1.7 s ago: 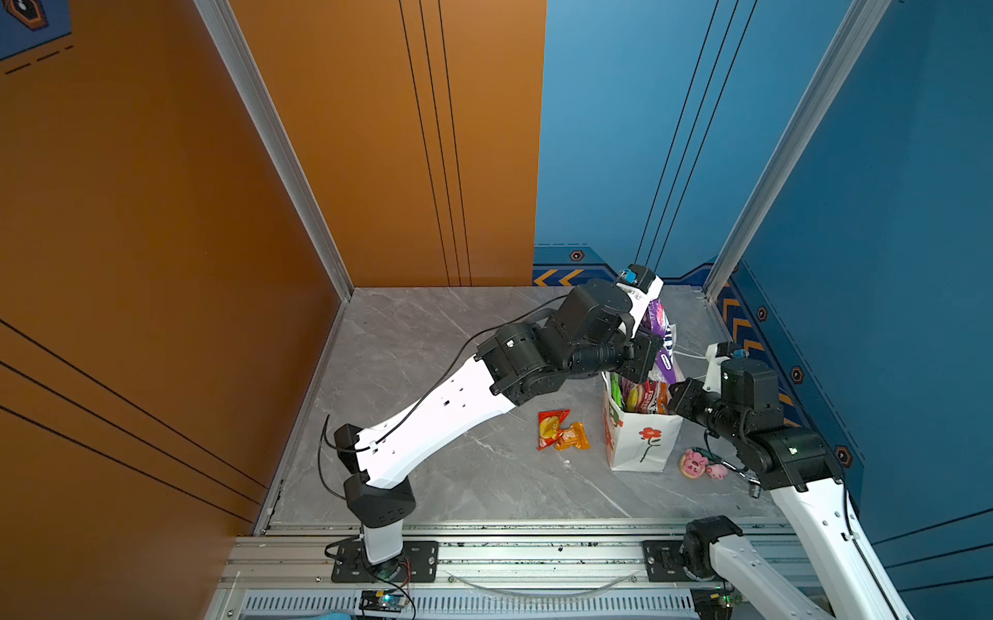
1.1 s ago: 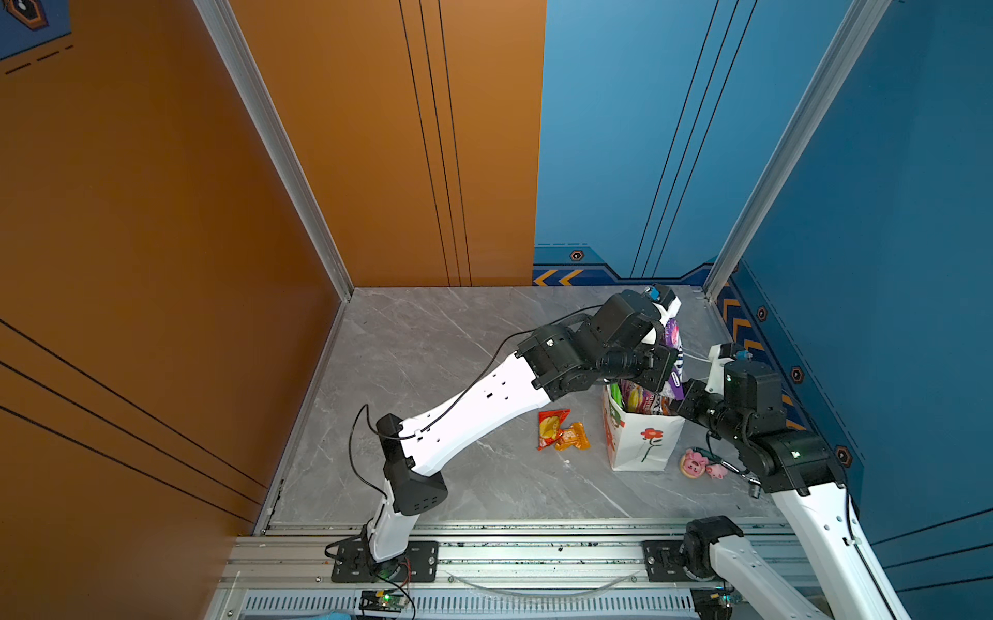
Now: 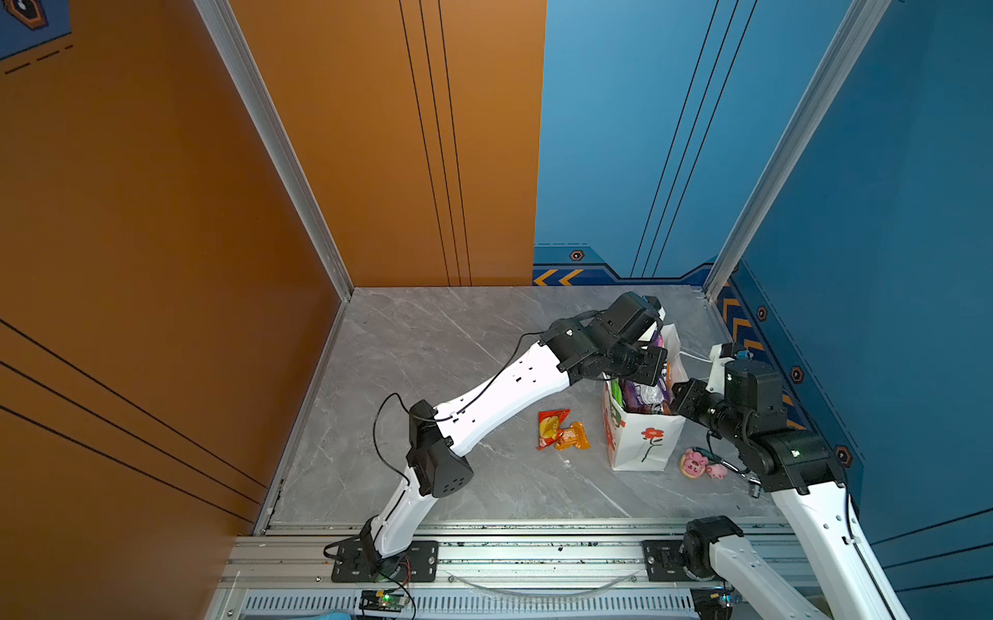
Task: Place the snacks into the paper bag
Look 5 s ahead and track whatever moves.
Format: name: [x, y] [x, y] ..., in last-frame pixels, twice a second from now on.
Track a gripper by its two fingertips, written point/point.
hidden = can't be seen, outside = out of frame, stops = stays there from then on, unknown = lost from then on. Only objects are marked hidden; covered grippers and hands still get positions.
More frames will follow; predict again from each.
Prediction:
purple snack packet: [655, 377] [643, 384] [635, 386] [635, 388] [636, 388] [634, 386] [633, 384] [645, 387] [654, 389] [658, 389] [663, 389]
white floral paper bag: [644, 403] [644, 403] [644, 403] [644, 403] [644, 403] [645, 403] [645, 403] [651, 402] [654, 401] [657, 402] [664, 404]
robot's left gripper: [659, 369]/[659, 369] [650, 367]/[650, 367] [627, 365]/[627, 365] [639, 366]/[639, 366] [638, 367]/[639, 367] [624, 357]/[644, 366] [597, 350]/[625, 361] [613, 369]/[617, 370] [640, 389]/[640, 389] [645, 377]/[645, 377] [642, 372]/[646, 373]
robot's right gripper: [675, 387]/[675, 387] [675, 387]/[676, 387] [675, 386]/[676, 387] [675, 386]/[676, 386] [674, 385]/[675, 386] [675, 385]/[675, 386] [677, 386]/[678, 386] [679, 385]/[680, 385] [701, 386]/[701, 387] [700, 388]/[701, 389] [707, 391]/[708, 391]

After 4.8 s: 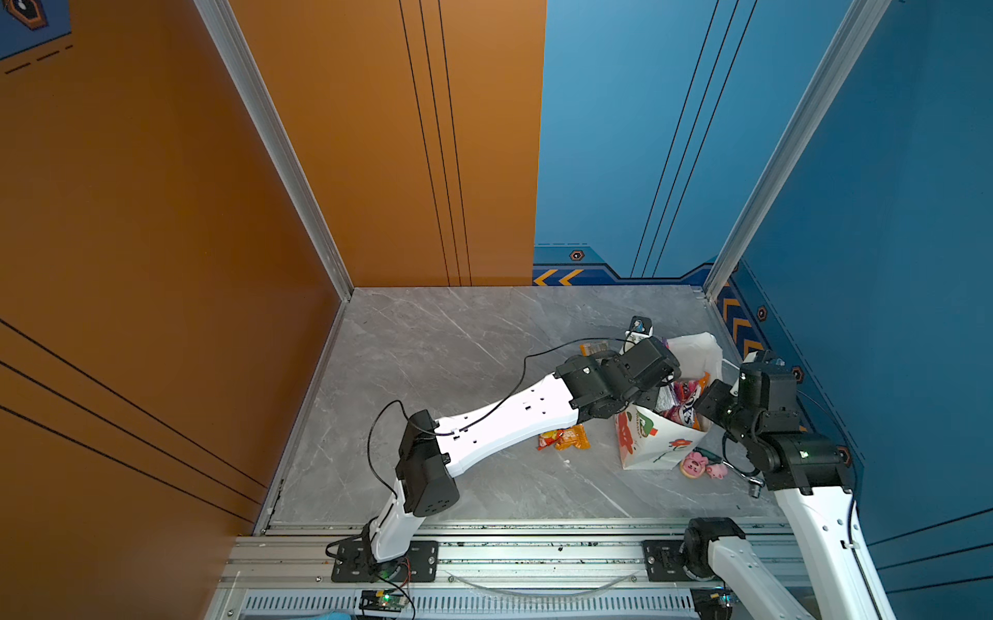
purple snack packet: [663, 389] hidden [648, 370] stops
tan snack packet with orange edges: [594, 358] hidden hidden [594, 358] [594, 358] [594, 358] [595, 357] [593, 356] [578, 360] [552, 365] [541, 350]
robot's left gripper: [642, 375]/[642, 375] [634, 358]/[657, 363] [573, 343]/[601, 346] [554, 353]/[577, 348] [576, 372]/[599, 362] [584, 367]/[603, 358] [586, 365]/[595, 361] [587, 365]/[587, 365] [570, 371]/[570, 371] [545, 368]/[545, 368] [539, 345]/[539, 345]

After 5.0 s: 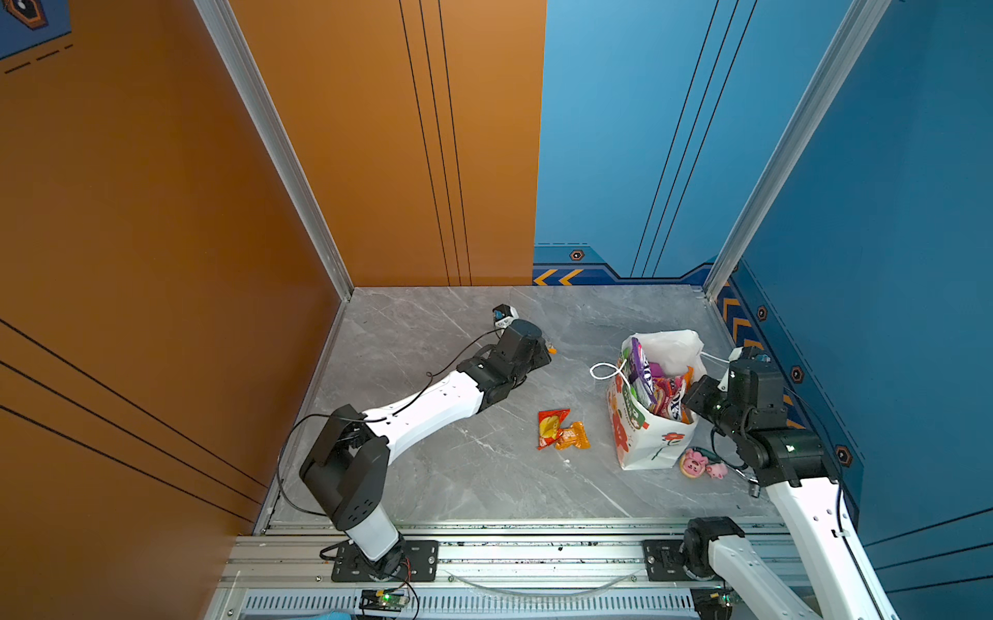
tan snack packet with orange edges: [541, 350] [538, 336] [588, 309] [638, 321] [653, 333] [654, 344] [650, 350] [649, 352] hidden hidden hidden
robot's left gripper: [539, 345]/[539, 345] [535, 336]/[535, 336] [587, 323]/[587, 323] [646, 335]/[647, 335] [665, 352]/[665, 352] [658, 359]/[658, 359] [656, 361]/[656, 361] [654, 362]/[655, 363] [634, 355]/[653, 364] [605, 348]/[630, 357] [610, 366]/[625, 371]

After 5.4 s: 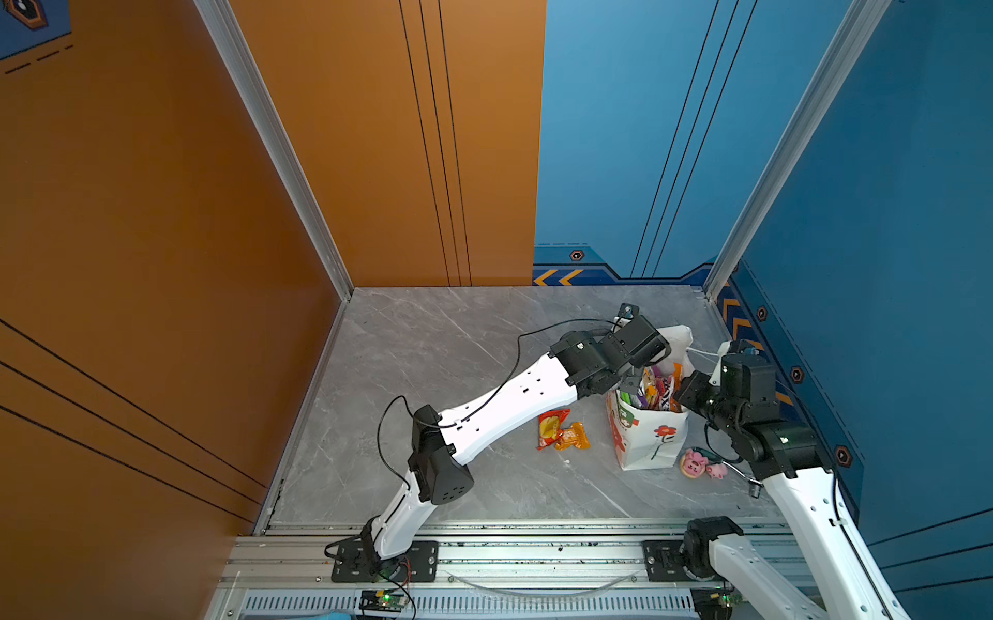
purple snack packet: [633, 384] [629, 382] [625, 379] [621, 377] stops
tan snack packet with orange edges: [652, 381] [645, 379] [639, 377] [633, 375] stops
red and yellow snack packet: [551, 428] [551, 428] [551, 428] [551, 428] hidden hidden hidden hidden hidden [524, 378] [546, 346]
robot's left gripper: [618, 365]/[618, 365] [599, 363]/[599, 363] [599, 359]/[602, 360] [585, 352]/[610, 359] [507, 371]/[539, 377] [535, 426]/[562, 432] [547, 435]/[562, 438] [553, 436]/[554, 436] [545, 429]/[545, 429] [524, 404]/[524, 404] [541, 366]/[541, 366]

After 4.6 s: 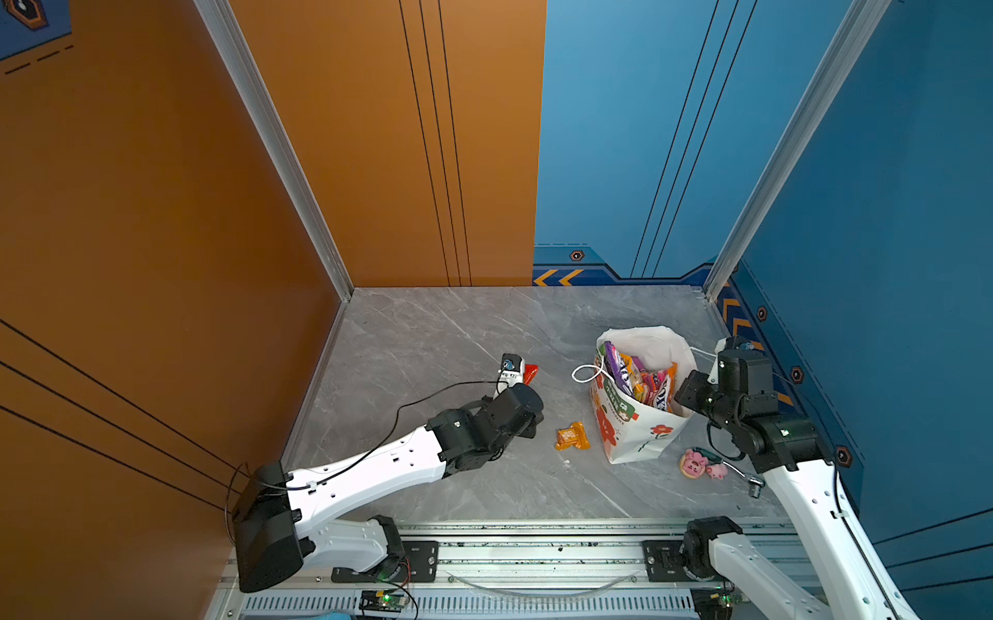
red and yellow snack packet: [524, 378] [559, 342] [620, 328] [659, 342] [659, 357] [660, 369] stops
robot's left gripper: [524, 399]/[524, 399] [551, 357]/[551, 357] [610, 350]/[610, 350] [651, 356]/[651, 356] [650, 363]/[650, 363] [641, 366]/[650, 370] [633, 358]/[655, 368] [614, 357]/[640, 372] [510, 376]/[541, 387] [516, 417]/[544, 424] [549, 422]/[576, 436]

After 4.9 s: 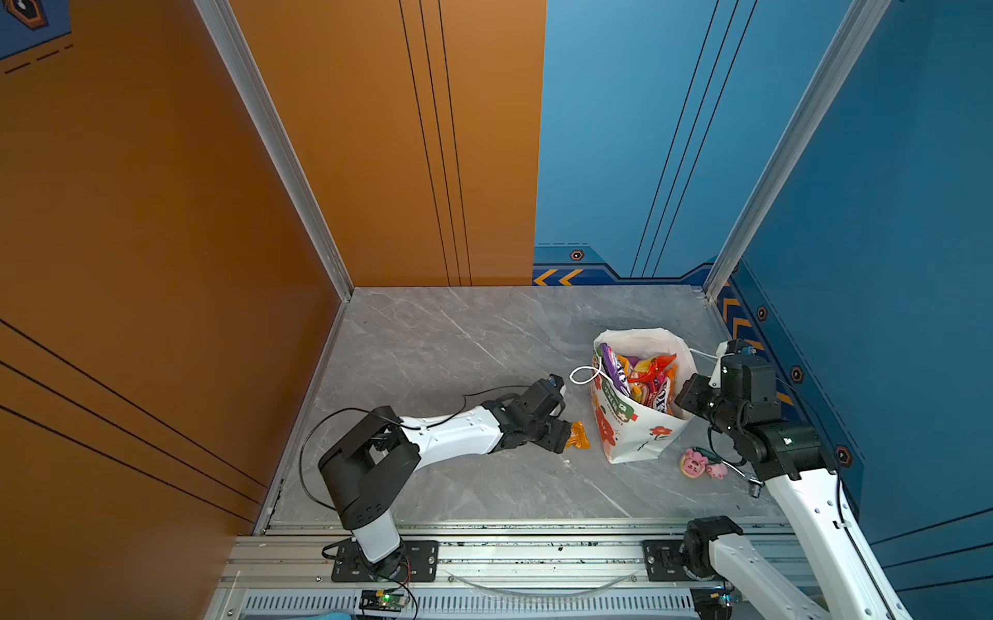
small orange snack packet: [573, 437] [574, 437] [576, 434] [573, 428] [549, 426] [535, 384] [585, 341] [638, 356] [657, 364] [661, 372] [661, 378]
robot's left gripper: [543, 424]/[570, 436] [551, 431]/[576, 446] [559, 433]/[573, 441] [558, 433]/[568, 438] [537, 438]/[547, 442] [525, 399]/[536, 403] [571, 356]/[584, 363] [618, 364]/[631, 374] [637, 367]/[649, 376] [640, 377]/[651, 386] [635, 375]/[655, 391]

